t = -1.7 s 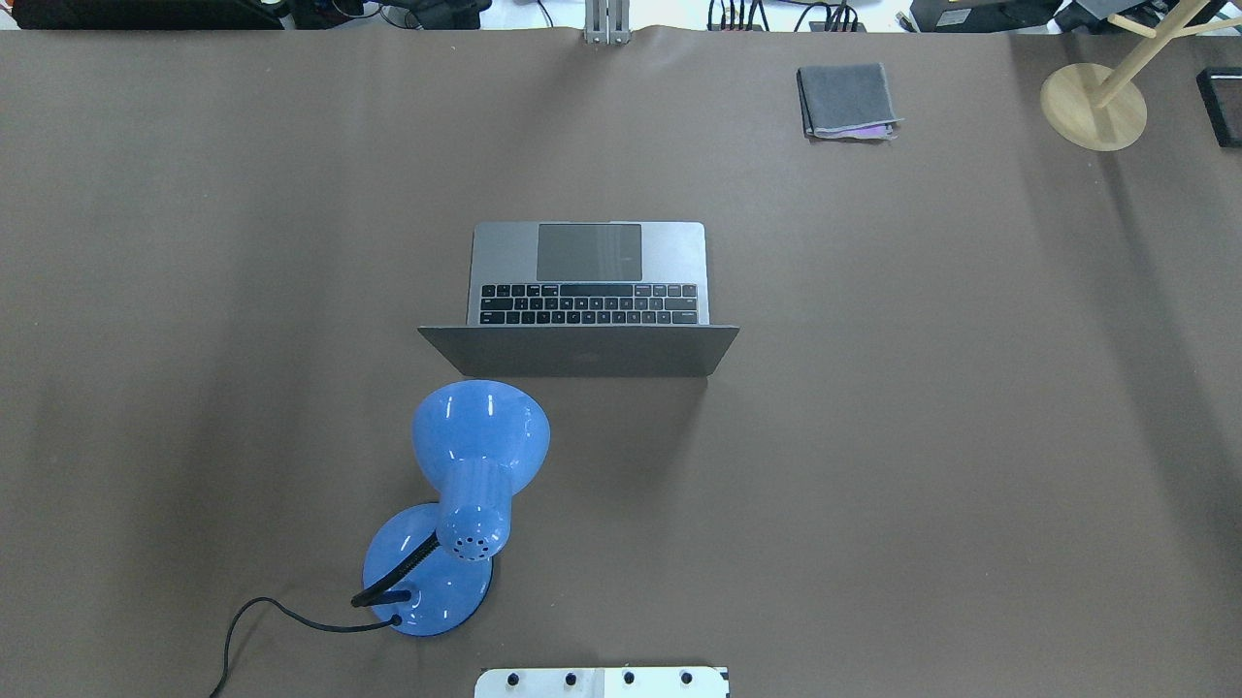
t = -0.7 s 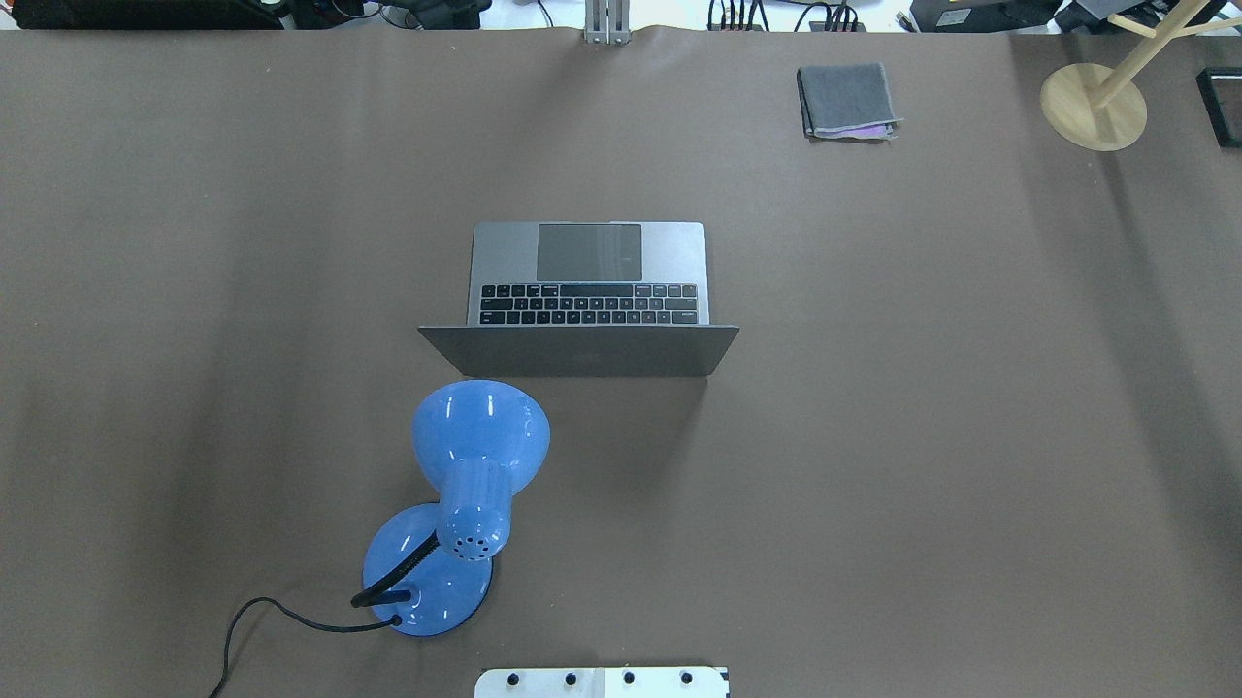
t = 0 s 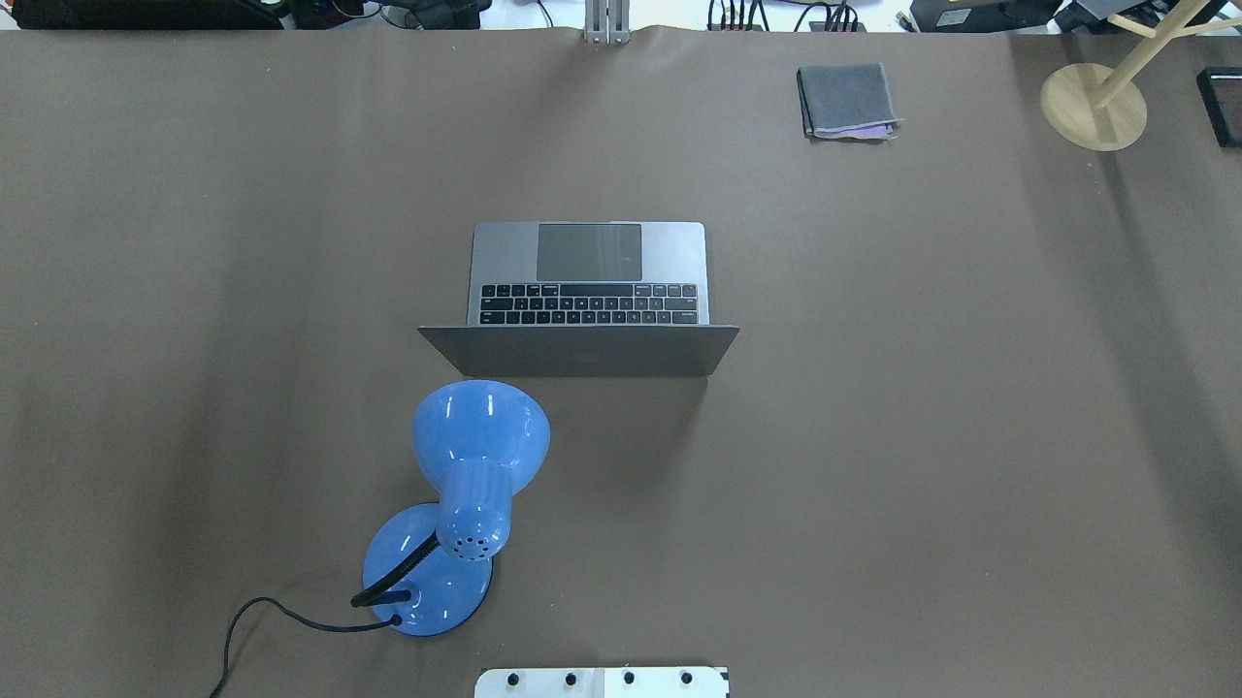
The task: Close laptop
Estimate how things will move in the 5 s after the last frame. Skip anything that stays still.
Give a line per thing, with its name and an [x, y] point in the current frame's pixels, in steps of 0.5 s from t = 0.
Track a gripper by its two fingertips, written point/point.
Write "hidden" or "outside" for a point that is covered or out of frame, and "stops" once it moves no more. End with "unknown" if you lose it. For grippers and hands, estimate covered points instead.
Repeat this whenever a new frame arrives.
robot's left gripper: outside outside outside outside [77, 209]/[144, 198] [228, 302]/[272, 291] [341, 388]/[343, 388] [418, 415]/[418, 415] [452, 431]/[453, 431] [494, 415]/[494, 415] [503, 403]/[503, 403]
robot's right gripper: outside outside outside [1221, 174]/outside [1017, 171]/[1086, 176] [904, 252]/[952, 258] [873, 339]/[889, 339] [826, 388]/[826, 388] [745, 425]/[745, 425] [709, 421]/[709, 421] [679, 361]/[679, 361]

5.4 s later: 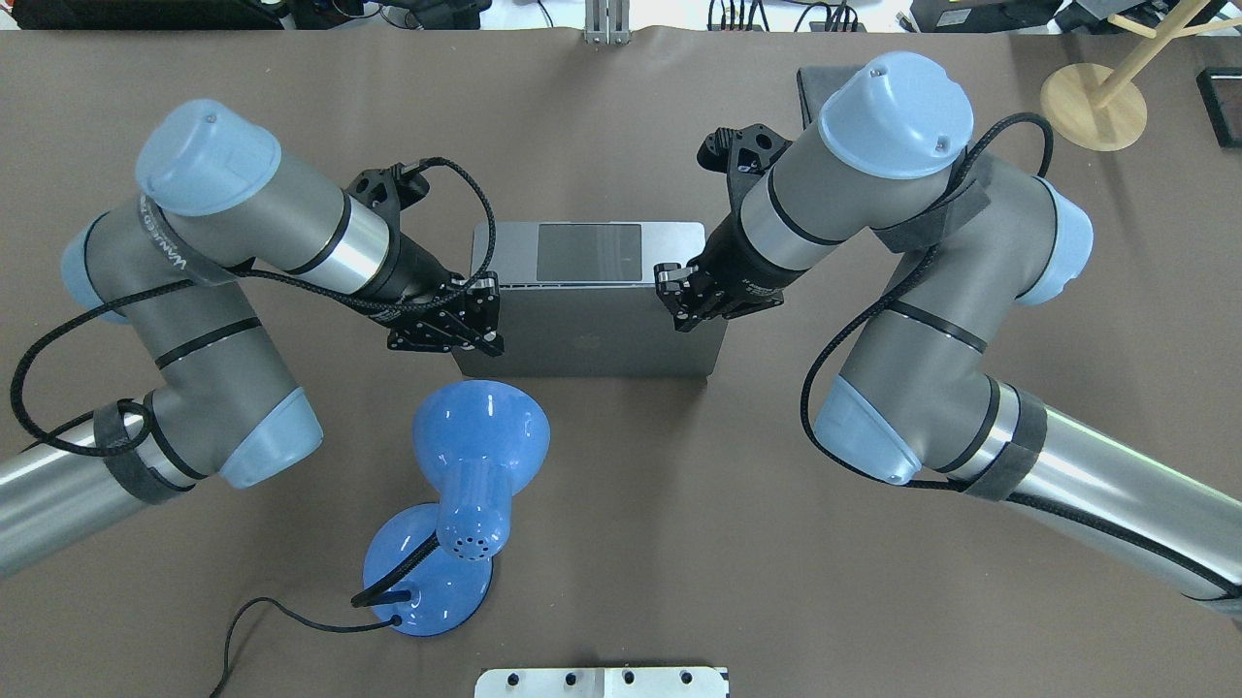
robot's left gripper: [501, 350]/[501, 350] [512, 287]/[513, 287] [529, 261]/[529, 261] [524, 261]/[524, 261] [524, 265]/[524, 265] [524, 270]/[525, 270] [528, 272]/[528, 272] [536, 252]/[537, 252] [516, 224]/[546, 207] [360, 152]/[421, 108] [171, 105]/[232, 65]
robot's right gripper: [679, 325]/[679, 325] [667, 293]/[667, 293] [650, 266]/[650, 266] [652, 254]/[652, 254] [650, 261]/[650, 261] [638, 213]/[638, 213] [653, 169]/[653, 169] [702, 121]/[729, 132] [802, 69]/[862, 103] [958, 106]/[1012, 135] [1148, 214]/[1211, 210]

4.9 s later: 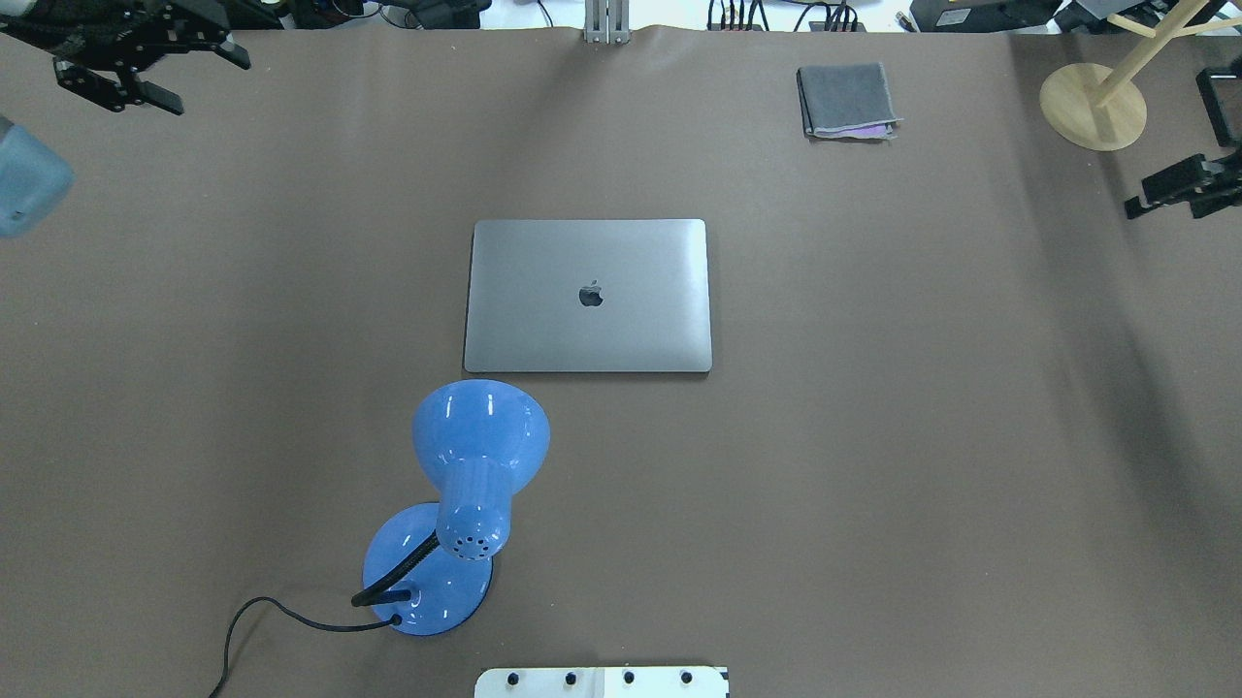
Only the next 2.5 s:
robot's left gripper: [187, 109]/[248, 68] outside/[56, 60] outside outside outside outside
robot's right gripper: [1127, 207]/[1188, 208] outside outside outside stops

